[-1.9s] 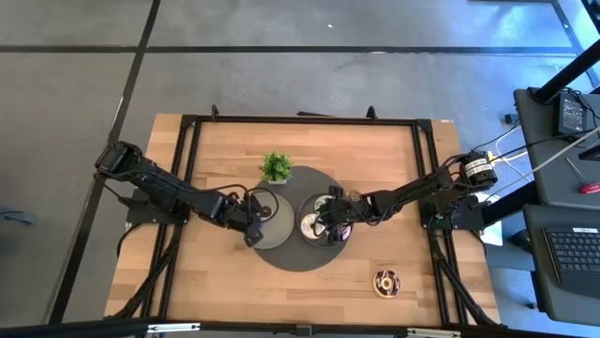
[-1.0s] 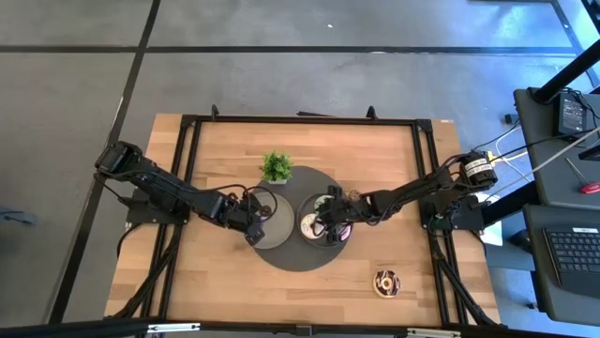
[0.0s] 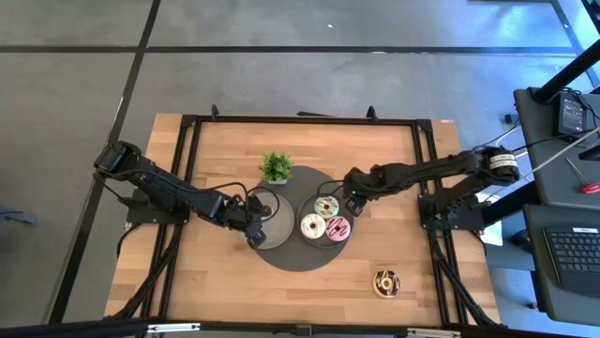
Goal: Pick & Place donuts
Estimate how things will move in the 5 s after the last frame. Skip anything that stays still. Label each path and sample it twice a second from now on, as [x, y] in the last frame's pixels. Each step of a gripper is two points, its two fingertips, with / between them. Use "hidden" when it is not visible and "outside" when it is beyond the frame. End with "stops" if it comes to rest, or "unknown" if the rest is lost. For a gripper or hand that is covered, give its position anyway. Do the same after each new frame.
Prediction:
robot's left gripper: [259, 222]/[262, 226] [259, 222]/[263, 227] [260, 222]/[262, 227] [259, 223]/[261, 229] [259, 226]/[260, 232] [259, 226]/[260, 232] [267, 222]/[268, 228] [270, 223]/[271, 229] [271, 214]/[273, 220] [266, 213]/[267, 217] [263, 213]/[263, 215]
robot's right gripper: [354, 196]/[359, 189] [357, 196]/[361, 191] [358, 188]/[358, 188] [318, 222]/[318, 222] [300, 252]/[300, 251] [297, 254]/[297, 251] [299, 252]/[298, 244] [291, 239]/[291, 231] [281, 215]/[283, 207] [280, 210]/[282, 202] [302, 226]/[301, 218]

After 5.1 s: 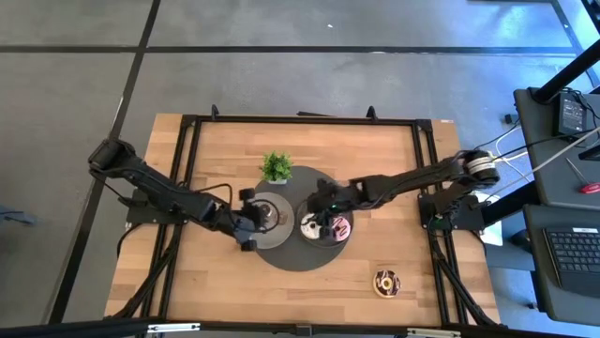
robot's left gripper: [268, 218]/[268, 220] [282, 221]/[281, 226] [283, 219]/[282, 224] [282, 222]/[282, 223] [273, 231]/[273, 231] [273, 228]/[273, 228] [272, 225]/[272, 226] [272, 224]/[272, 226] [272, 223]/[271, 227] [272, 221]/[271, 229] [277, 217]/[277, 225]
robot's right gripper: [307, 222]/[307, 214] [335, 209]/[335, 201] [338, 204]/[339, 196] [338, 204]/[339, 196] [338, 203]/[339, 196] [337, 203]/[339, 196] [337, 203]/[339, 196] [337, 204]/[339, 197] [338, 204]/[339, 197] [336, 203]/[337, 196] [356, 239]/[355, 232]

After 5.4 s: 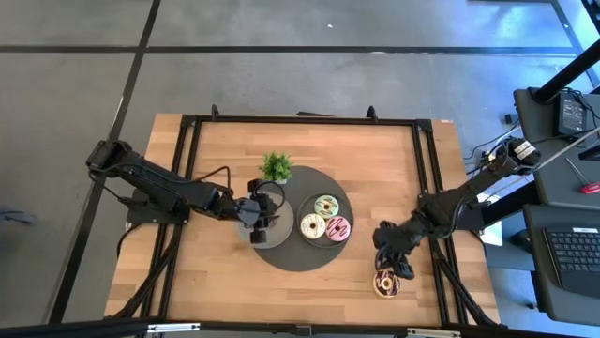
large chocolate donut with white drizzle: [386, 284] [386, 284] [386, 284] [386, 283] [372, 267] [350, 241] [327, 215] stops
robot's left gripper: [279, 207]/[279, 215] [282, 197]/[283, 205] [282, 197]/[284, 205] [283, 198]/[284, 206] [283, 200]/[285, 208] [282, 203]/[283, 212] [282, 208]/[283, 216] [282, 209]/[282, 217] [282, 209]/[282, 217] [279, 205]/[280, 213] [257, 190]/[257, 198]
robot's right gripper: [380, 268]/[378, 261] [389, 272]/[385, 264] [385, 273]/[382, 266] [386, 277]/[384, 270] [366, 260]/[365, 259] [336, 223]/[336, 222] [329, 211]/[330, 209] [331, 213]/[331, 212] [331, 215]/[331, 212] [333, 215]/[333, 206] [351, 208]/[350, 197]

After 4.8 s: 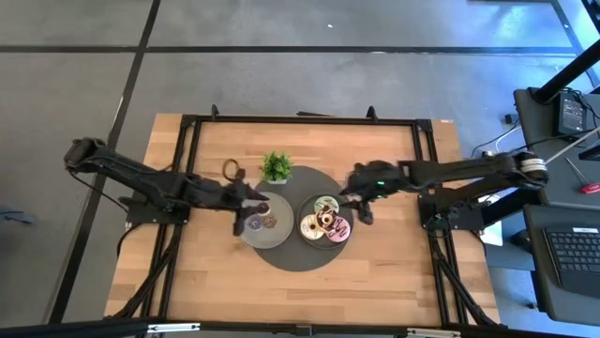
robot's left gripper: [269, 201]/[270, 208] [244, 175]/[245, 182] [238, 166]/[240, 173] stops
robot's right gripper: [339, 206]/[339, 196] [361, 209]/[360, 198] [369, 206]/[366, 196] [374, 205]/[371, 194] [382, 206]/[379, 195] [379, 203]/[377, 192] [375, 199]/[374, 188] stops

